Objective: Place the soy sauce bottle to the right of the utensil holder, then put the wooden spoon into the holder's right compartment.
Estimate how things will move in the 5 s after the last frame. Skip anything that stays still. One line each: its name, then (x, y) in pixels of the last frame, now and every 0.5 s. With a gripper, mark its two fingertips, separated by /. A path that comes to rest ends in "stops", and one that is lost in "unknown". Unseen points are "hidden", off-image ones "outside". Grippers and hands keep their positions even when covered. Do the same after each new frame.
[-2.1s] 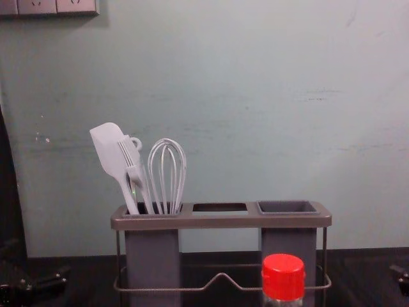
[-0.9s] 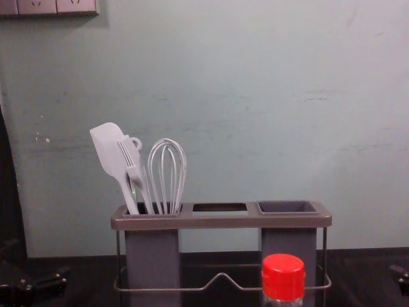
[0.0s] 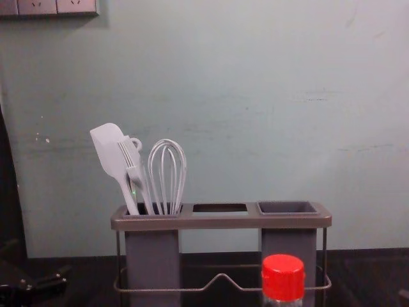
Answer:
soy sauce bottle with red cap: (282, 285) (282, 285) (282, 285) (282, 285) (283, 284) (285, 281) (363, 266) (403, 267) (390, 257) (372, 255) (365, 256)
right gripper: (401, 296)/(408, 269) outside (293, 302)/(357, 265) (242, 292)/(304, 258) (237, 285)/(290, 258) (251, 274)/(293, 259) (331, 233)/(362, 219) (392, 212)/(407, 200) (373, 201)/(394, 192) (355, 201)/(377, 194) (341, 210)/(371, 197)

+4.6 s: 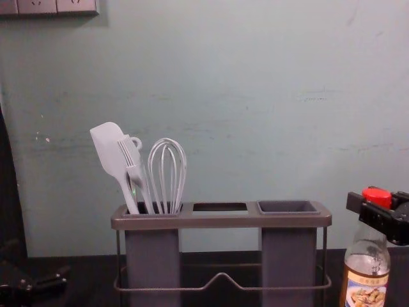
soy sauce bottle with red cap: (368, 255) (364, 256) (361, 257) (357, 258) stops
right gripper: (351, 201)/(374, 194) (338, 212)/(370, 198) (325, 222)/(366, 202) (311, 233)/(362, 206) (280, 299)/(330, 269) (279, 302)/(327, 279) (276, 306)/(321, 302) outside outside outside outside

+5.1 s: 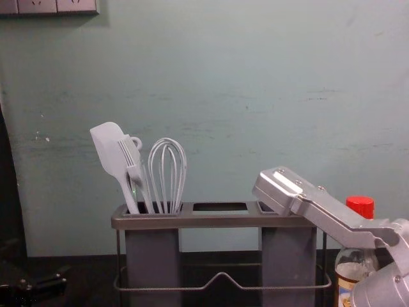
wooden spoon: hidden hidden hidden hidden (276, 303) (338, 229) (376, 181) (380, 174) (367, 143) (306, 92) (280, 96)
right gripper: outside outside outside outside (252, 306)/(284, 306) (295, 213)/(334, 204) (323, 153)/(365, 139) (327, 143)/(371, 129) (311, 105)/(355, 93) (259, 47)/(300, 42) (242, 46)/(283, 47)

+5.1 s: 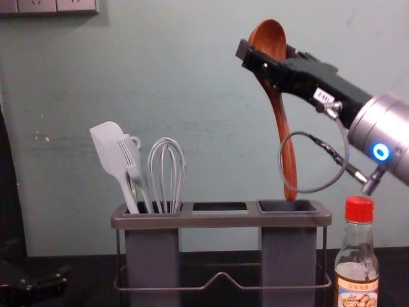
wooden spoon: (277, 100) (276, 127) (274, 154) (273, 185) (270, 202) stops
right gripper: (241, 49)/(282, 51) (239, 78)/(281, 78) (238, 107)/(280, 105) (238, 121)/(281, 118) (254, 67)/(303, 65) (310, 31)/(359, 26) (351, 77)/(396, 67) (368, 165)/(405, 152) (373, 204)/(408, 189) (369, 211)/(408, 196) (369, 212)/(408, 197)

